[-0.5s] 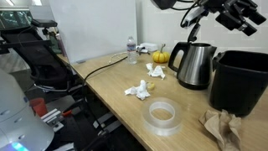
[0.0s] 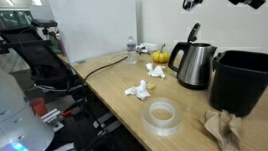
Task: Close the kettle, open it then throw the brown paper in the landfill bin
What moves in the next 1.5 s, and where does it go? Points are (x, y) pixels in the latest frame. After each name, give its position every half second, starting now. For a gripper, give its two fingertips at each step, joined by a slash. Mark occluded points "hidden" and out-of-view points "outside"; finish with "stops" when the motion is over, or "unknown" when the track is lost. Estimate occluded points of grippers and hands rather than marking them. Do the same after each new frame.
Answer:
gripper: (262, 3)/outside outside outside outside

